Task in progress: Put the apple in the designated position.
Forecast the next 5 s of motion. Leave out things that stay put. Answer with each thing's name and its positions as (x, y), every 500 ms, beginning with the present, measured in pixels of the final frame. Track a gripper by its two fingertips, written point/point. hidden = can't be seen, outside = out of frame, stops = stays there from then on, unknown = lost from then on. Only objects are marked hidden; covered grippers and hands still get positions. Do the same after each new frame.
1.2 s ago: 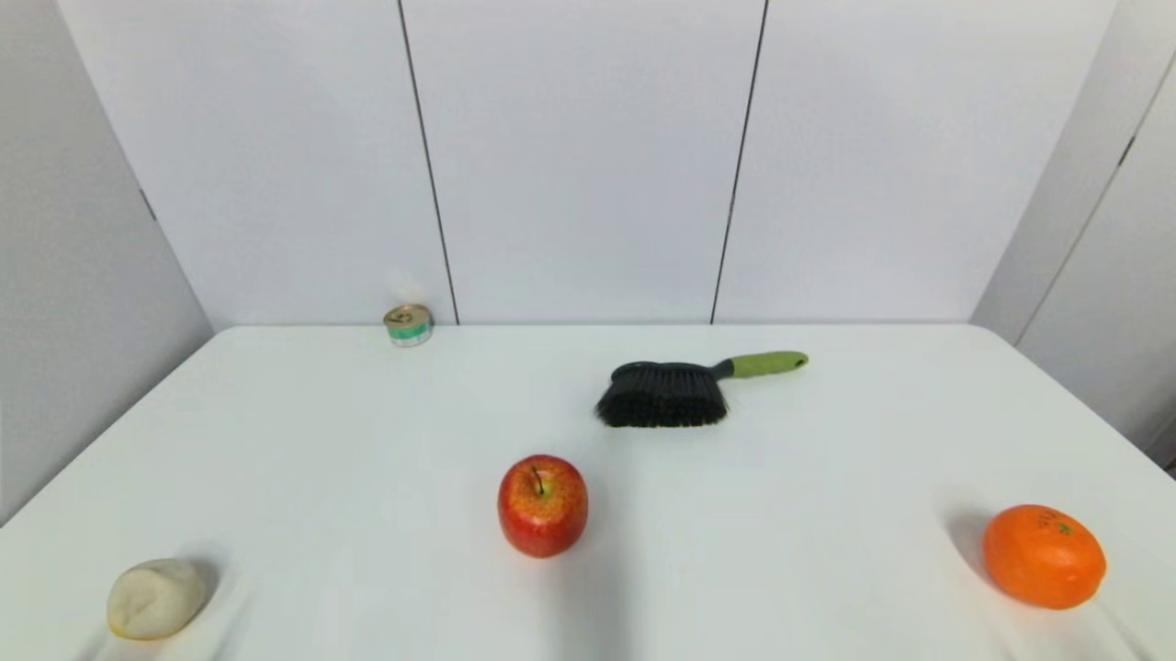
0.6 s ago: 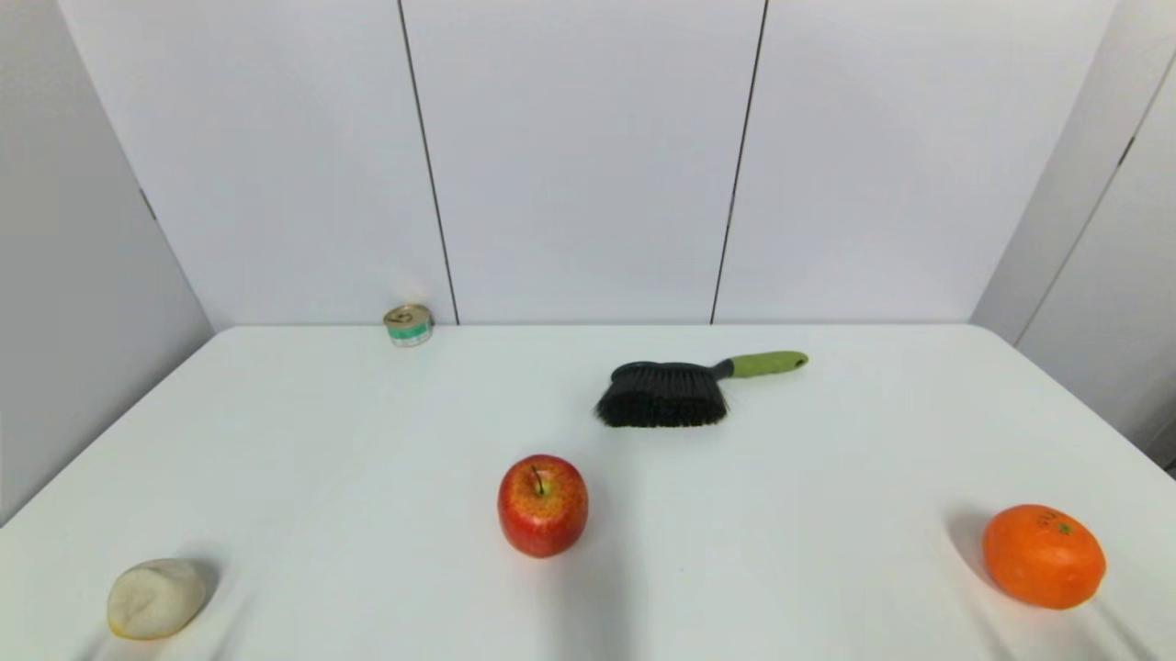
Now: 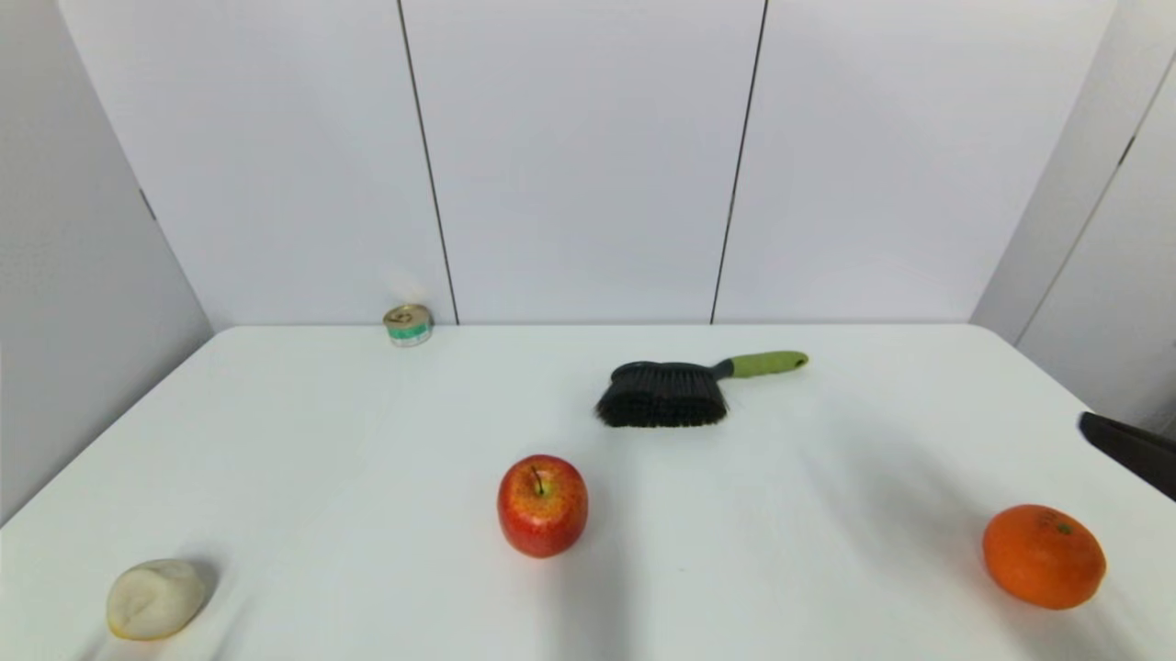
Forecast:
red apple: (542, 505) (542, 505) (542, 505) (543, 500) (555, 430) (566, 360) (602, 295) (664, 295) (676, 319) stops
black robot gripper: (1174, 551)/(1080, 422) (702, 459)/(762, 359) (555, 531)/(632, 425) (517, 553)/(585, 450) (528, 472)/(588, 392) (538, 392)/(591, 334) (573, 315)/(617, 279) (637, 308)/(674, 282) (652, 331)/(692, 303) (684, 324)/(729, 301) (736, 302)/(785, 288)

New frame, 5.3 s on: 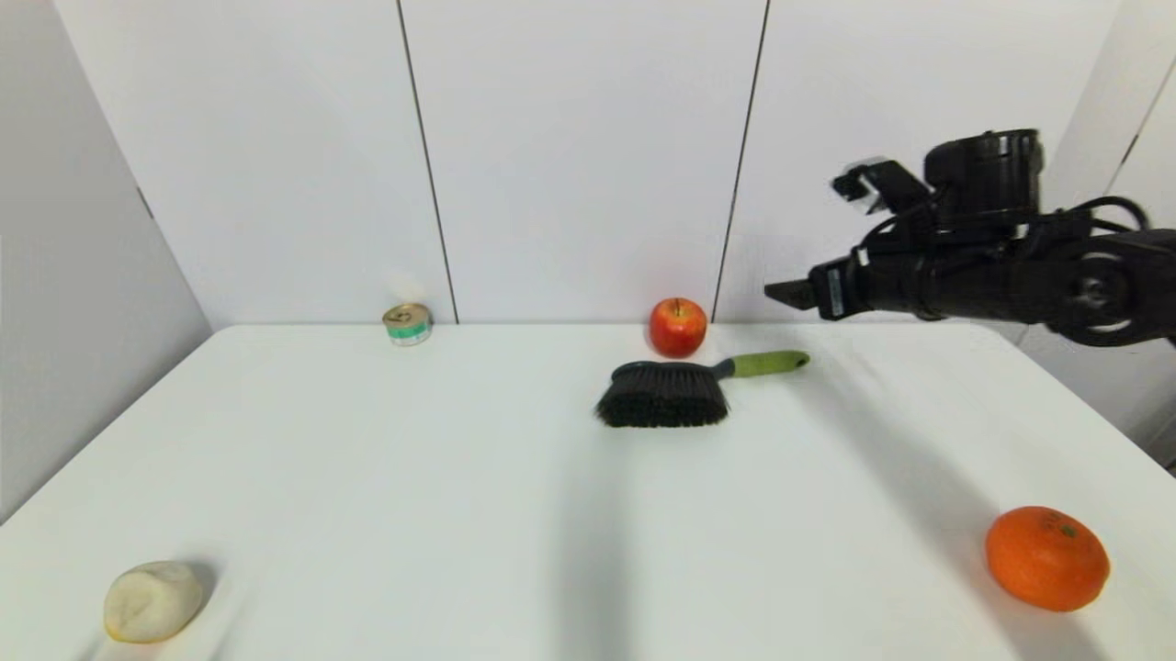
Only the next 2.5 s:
black robot gripper: (764, 290)/(814, 281) (994, 323)/(1014, 325) outside outside outside outside

